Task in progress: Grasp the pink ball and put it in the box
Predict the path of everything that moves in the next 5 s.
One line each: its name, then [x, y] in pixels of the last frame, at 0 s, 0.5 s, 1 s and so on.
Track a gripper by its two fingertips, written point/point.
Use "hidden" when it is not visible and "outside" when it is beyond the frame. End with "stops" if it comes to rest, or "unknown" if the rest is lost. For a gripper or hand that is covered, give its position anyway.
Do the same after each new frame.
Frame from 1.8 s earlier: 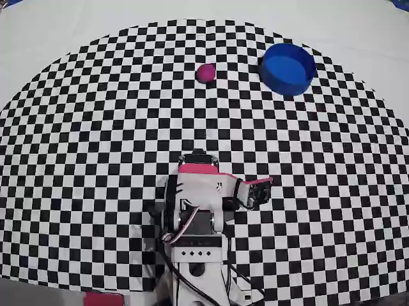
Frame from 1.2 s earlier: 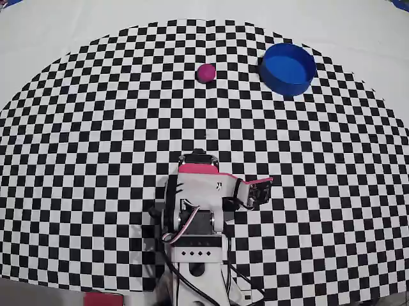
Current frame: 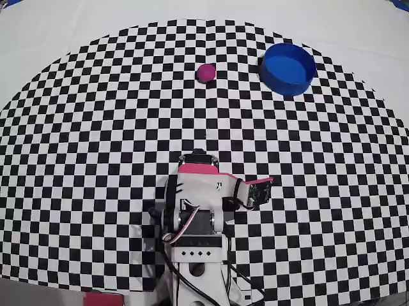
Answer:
gripper: [202, 138]/[202, 138] [202, 138]/[202, 138] [202, 138]/[202, 138] [202, 138]/[202, 138] [202, 138]/[202, 138] [202, 138]/[202, 138] [202, 138]/[202, 138] [203, 123]/[203, 123] [202, 90]/[202, 90] [206, 86]/[198, 81] [209, 86]/[183, 85]

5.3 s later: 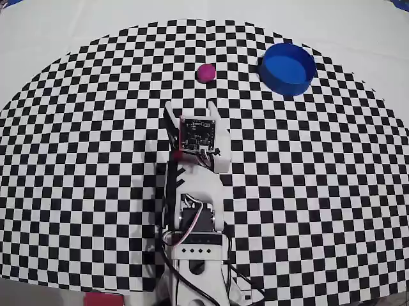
gripper: [209, 85]/[181, 86] [210, 86]/[182, 87] [216, 88]/[189, 88] [216, 86]/[189, 86] [216, 93]/[190, 93] [216, 82]/[191, 82] [218, 76]/[193, 76] [211, 75]/[187, 75] [212, 69]/[189, 69] [212, 64]/[189, 65] [216, 60]/[193, 60]

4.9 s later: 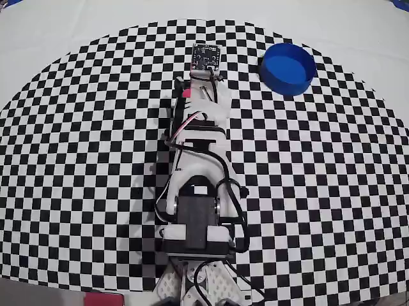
gripper: [214, 61]/[191, 61] [220, 58]/[197, 57] [221, 56]/[199, 55] [221, 54]/[200, 54] [221, 51]/[200, 51] [224, 50]/[203, 49] [226, 50]/[205, 49] stops

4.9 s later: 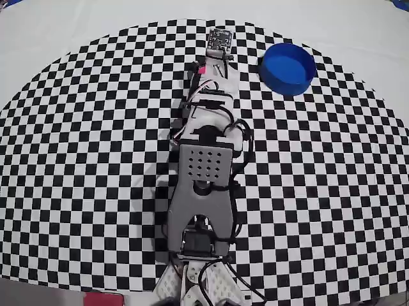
gripper: [228, 49]/[208, 48] [228, 53]/[208, 52] [223, 53]/[204, 53] [223, 53]/[203, 53] [223, 54]/[204, 53] [223, 50]/[214, 50] [223, 48]/[214, 48] [224, 38]/[214, 38] [251, 40]/[241, 38] [284, 48]/[273, 45] [290, 49]/[280, 46]

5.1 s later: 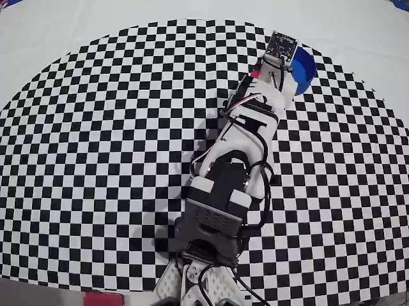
gripper: [291, 49]/[281, 46] [296, 43]/[286, 40] [303, 39]/[292, 35] [306, 34]/[297, 30] [310, 31]/[300, 27] [310, 33]/[300, 29] [312, 35]/[303, 32] [313, 35]/[304, 32] [313, 36]/[304, 32] [313, 36]/[304, 32] [313, 36]/[292, 28]

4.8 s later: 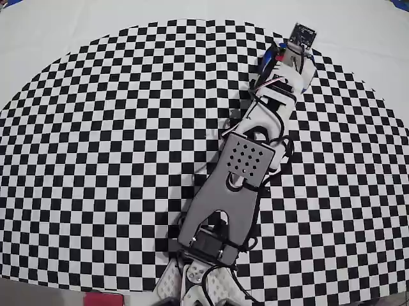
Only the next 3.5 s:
gripper: [313, 36]/[293, 28] [315, 26]/[295, 15] [289, 15]/outside [235, 40]/[235, 39] [192, 91]/[192, 91] [199, 121]/[199, 121] [201, 138]/[201, 138] [201, 138]/[201, 137]

